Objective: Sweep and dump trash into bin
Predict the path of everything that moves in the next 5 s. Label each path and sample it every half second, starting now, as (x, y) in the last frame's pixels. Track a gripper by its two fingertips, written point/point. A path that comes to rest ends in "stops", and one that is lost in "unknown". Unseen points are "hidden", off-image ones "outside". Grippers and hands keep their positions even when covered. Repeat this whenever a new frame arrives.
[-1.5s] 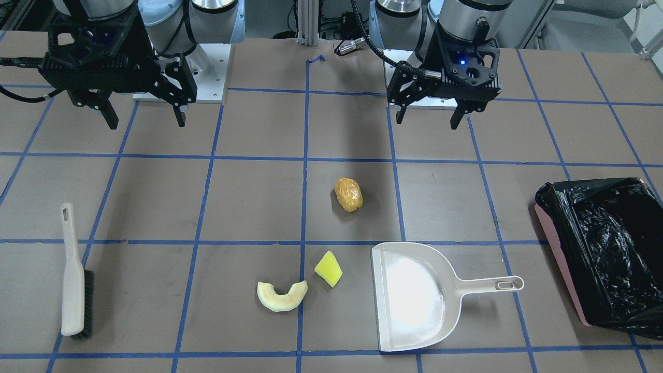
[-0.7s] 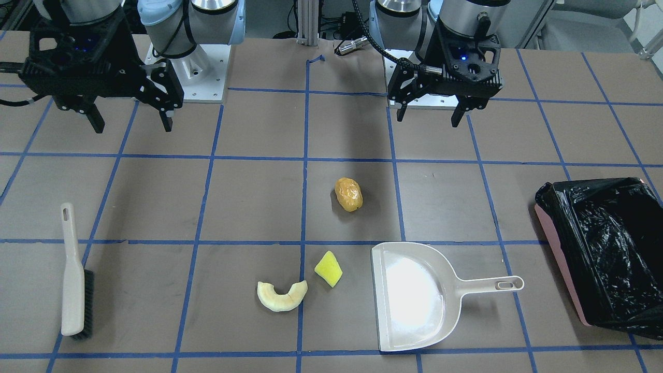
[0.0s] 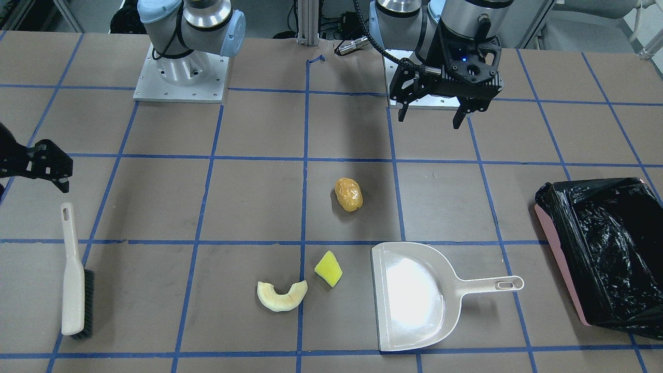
white hand brush: (75, 280) (75, 280) (75, 280) (75, 280) (70, 281) (66, 281) (74, 281) (111, 278) (175, 273) (230, 267) (271, 259)
yellow sponge piece: (328, 268) (328, 268) (328, 268) (328, 268) (328, 268) (328, 268) (328, 268) (328, 268) (328, 268) (335, 267) (354, 263)
pale curved melon slice: (282, 297) (282, 297) (282, 297) (282, 297) (282, 297) (282, 297) (282, 297) (282, 297) (282, 297) (291, 297) (317, 298)
robot's left gripper: (459, 133)/(410, 124) (514, 169)/(465, 154) (519, 231)/(477, 202) (512, 286)/(488, 247) (504, 308)/(490, 267) (493, 302)/(481, 262) (499, 302)/(485, 263) (500, 300)/(486, 263) (491, 287)/(485, 273) (488, 284)/(483, 270) (477, 282)/(473, 268)
robot's right gripper: (59, 201)/outside (78, 224)/(30, 239) (89, 221)/(49, 235) (90, 223)/(55, 235) (82, 226)/(65, 232) (74, 228)/(61, 231) (85, 226)/(71, 227) (139, 222)/(125, 222) (207, 218)/(196, 217) (234, 216)/(223, 215) (266, 217)/(255, 217)

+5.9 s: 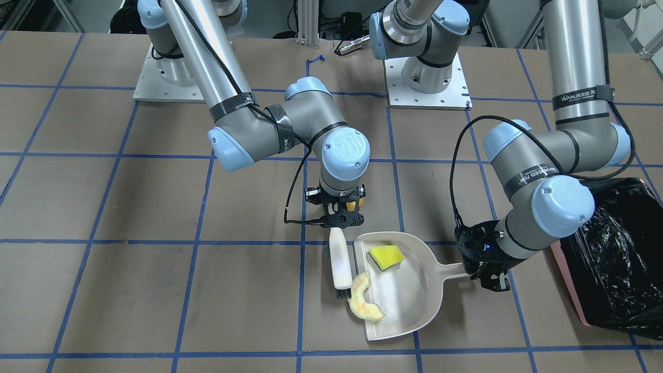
white hand brush: (340, 247) (361, 253) (363, 247) (340, 221) (308, 181) (302, 161) (319, 157) (335, 159) (350, 173) (366, 188) (380, 201)
white dustpan: (408, 283) (410, 283) (414, 283) (422, 276) (435, 262) (438, 250) (433, 239) (430, 231) stops
brown potato: (348, 194) hidden hidden (366, 193) (366, 193) (366, 193) (366, 193) (370, 195) (383, 201) (395, 208) (406, 213)
yellow sponge piece: (386, 256) (392, 258) (398, 260) (407, 254) (421, 241) (424, 230) (420, 219) (418, 212) (421, 212) (425, 212) (428, 212)
pale curved melon slice: (362, 298) (370, 307) (377, 309) (384, 300) (393, 283) (395, 269) (391, 258) (387, 250) stops
robot's left gripper: (472, 277)/(468, 264) (475, 277)/(471, 264) (477, 278)/(473, 265) (498, 277)/(494, 264) (509, 267)/(506, 253) (498, 246)/(495, 233) (492, 236)/(489, 223) stops
robot's right gripper: (336, 202)/(326, 203) (362, 205)/(352, 205) (373, 203)/(362, 204) (334, 168)/(323, 168) (314, 129)/(304, 126) (334, 110)/(325, 107) (355, 112)/(346, 108) (365, 122)/(357, 118) (371, 131)/(362, 127) (382, 147)/(373, 144) (402, 163)/(392, 160)

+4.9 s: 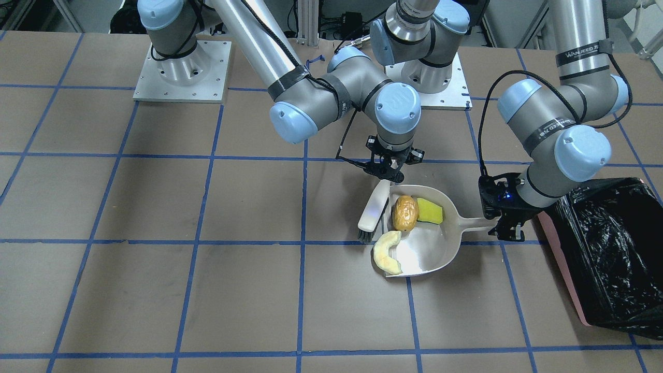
white hand brush: (377, 199) (387, 206) (374, 206) (359, 205) (323, 218) (226, 263) (146, 265) (157, 264) (248, 245) (331, 220) (356, 219)
pale curved melon slice: (385, 253) (385, 254) (385, 253) (385, 253) (384, 253) (384, 253) (384, 253) (384, 253) (384, 253) (388, 253) (400, 254)
robot's right gripper: (397, 160)/(388, 157) (407, 166)/(397, 163) (403, 167)/(393, 165) (377, 166)/(368, 165) (331, 167)/(321, 165) (249, 199)/(237, 197) (164, 212)/(152, 211) (150, 204)/(137, 203) (267, 187)/(256, 187) (337, 168)/(328, 167) (369, 175)/(360, 174)

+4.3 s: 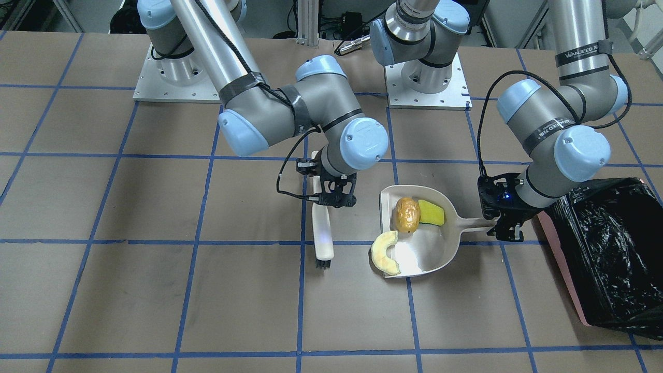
white hand brush: (322, 220) (347, 219) (371, 219) (396, 219) (332, 236) (221, 248) (91, 255) (61, 270) (61, 274) (70, 273) (75, 273)
white dustpan: (427, 229) (427, 229) (427, 230) (428, 230) (432, 232) (457, 229) (506, 222) (586, 207) (632, 200) (662, 198) (662, 207)
brown potato: (406, 214) (408, 214) (411, 213) (413, 212) (413, 213) (436, 207) (485, 195) (562, 179) (610, 173) (643, 172) (622, 195)
yellow sponge piece: (429, 212) (431, 213) (432, 214) (434, 214) (435, 217) (460, 214) (510, 206) (590, 190) hidden hidden (661, 200)
pale curved melon slice: (384, 253) (396, 253) (407, 254) (419, 255) (422, 256) (450, 253) (506, 245) (595, 227) (637, 219) (662, 213) hidden
robot's left gripper: (489, 234)/(486, 221) (489, 234)/(487, 221) (490, 233)/(488, 221) (490, 233)/(488, 221) (493, 234)/(490, 222) (512, 232)/(506, 220) (565, 213)/(558, 200) (641, 182)/(629, 170) outside outside outside
robot's right gripper: (318, 174)/(308, 173) (360, 169)/(350, 168) (388, 176)/(378, 175) (400, 169)/(390, 168) (348, 178)/(337, 177) (224, 188)/(212, 186) (118, 199)/(106, 197) (78, 215)/(65, 215) (79, 221)/(66, 220) (95, 220)/(83, 220) (98, 222)/(81, 221)

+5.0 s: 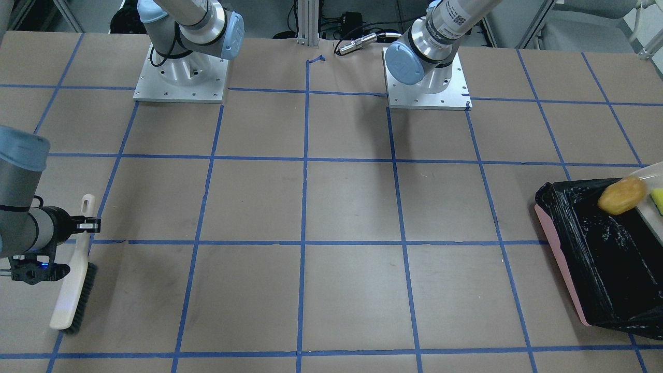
white dustpan: (662, 207) (662, 213) (662, 219) (662, 224) (660, 228) (629, 233) (588, 242) (533, 255) (478, 267) (437, 279) (419, 289)
brown potato: (622, 196) (619, 223) (617, 250) (615, 263) (615, 263) hidden hidden hidden hidden (615, 263) (615, 263)
yellow sponge piece: (661, 200) (650, 214) (639, 228) (633, 242) (631, 255) hidden hidden hidden hidden (631, 255) (631, 255)
robot's left gripper: outside outside outside outside outside outside outside (597, 260)/(588, 245) (533, 266)/(526, 251) (496, 275)/(490, 260) (479, 282)/(473, 267)
robot's right gripper: (98, 222)/(81, 221) (97, 227)/(53, 225) (87, 209)/(31, 205) (132, 173)/(75, 164) (164, 164)/(110, 155) stops

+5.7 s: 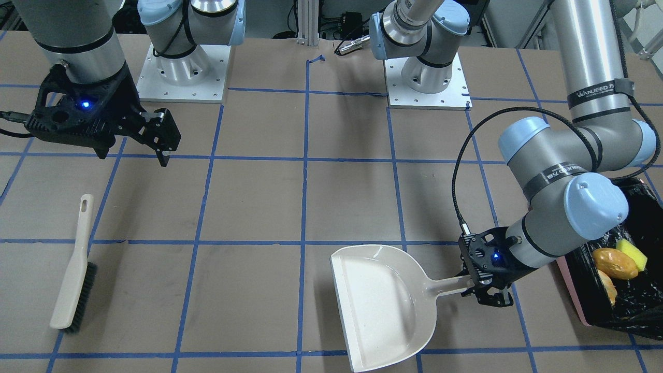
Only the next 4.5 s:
white dustpan: (394, 304) (400, 298) (407, 292) (414, 286) stops
robot's left gripper: (463, 294)/(457, 279) (459, 302)/(453, 288) (478, 302)/(474, 287) (484, 297)/(482, 282) (484, 299)/(482, 283) (488, 309)/(483, 269) (486, 308)/(477, 267) (468, 299)/(452, 256) (459, 285)/(435, 244) (455, 279)/(427, 240)
robot's right gripper: (165, 163)/(109, 156) (165, 163)/(109, 156) (165, 162)/(109, 156) (161, 148)/(103, 142) (169, 140)/(112, 135) (175, 139)/(119, 135) stops

